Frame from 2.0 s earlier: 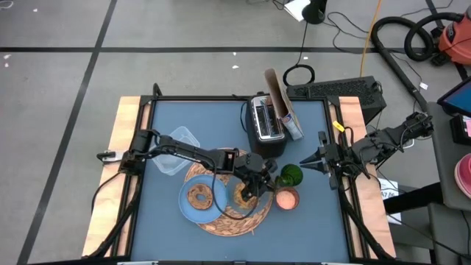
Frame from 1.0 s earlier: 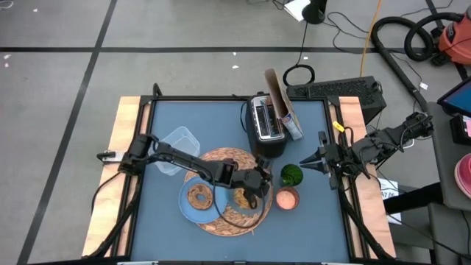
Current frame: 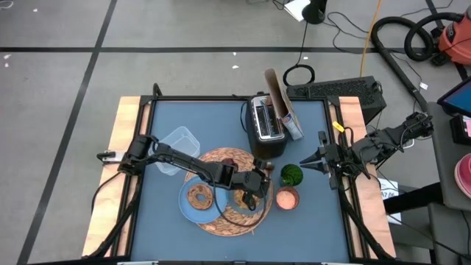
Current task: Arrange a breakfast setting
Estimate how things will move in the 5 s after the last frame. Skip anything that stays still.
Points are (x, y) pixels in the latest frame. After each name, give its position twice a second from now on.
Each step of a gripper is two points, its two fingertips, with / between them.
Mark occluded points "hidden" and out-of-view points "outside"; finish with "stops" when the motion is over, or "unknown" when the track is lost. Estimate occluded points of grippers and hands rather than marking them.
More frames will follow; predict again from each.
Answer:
robot's left gripper: (270, 179)/(269, 182) (271, 179)/(269, 183) (270, 186)/(269, 190) (269, 179)/(268, 184) (244, 155)/(244, 157) (204, 133)/(204, 133) (176, 135)/(176, 135) (171, 139)/(171, 139) (177, 145)/(177, 145) (181, 147)/(181, 147) (181, 147)/(181, 147)
robot's right gripper: (301, 166)/(301, 164) (301, 166)/(301, 164) (301, 166)/(301, 164) (301, 166)/(301, 164) (301, 166)/(301, 164) (301, 166)/(301, 164) (301, 166)/(301, 164) (301, 166)/(301, 164) (306, 167)/(306, 165) (321, 162)/(320, 160) (315, 158)/(315, 156)

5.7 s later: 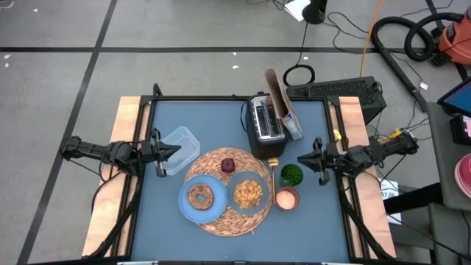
robot's right gripper: (299, 159)/(299, 158) (296, 151)/(296, 150) (296, 144)/(296, 143) (296, 144)/(296, 143) (293, 148)/(294, 146) (293, 145)/(294, 143) (296, 142)/(296, 140) (286, 138)/(287, 137) (282, 143)/(282, 142) (292, 149)/(292, 147) (295, 152)/(294, 151)

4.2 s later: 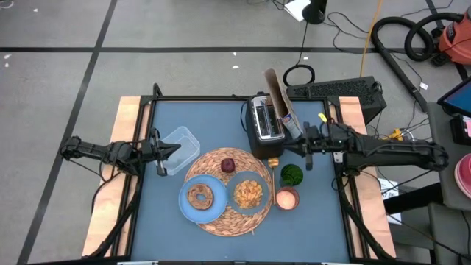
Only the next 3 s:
robot's right gripper: (283, 145)/(283, 144) (295, 150)/(295, 148) stops

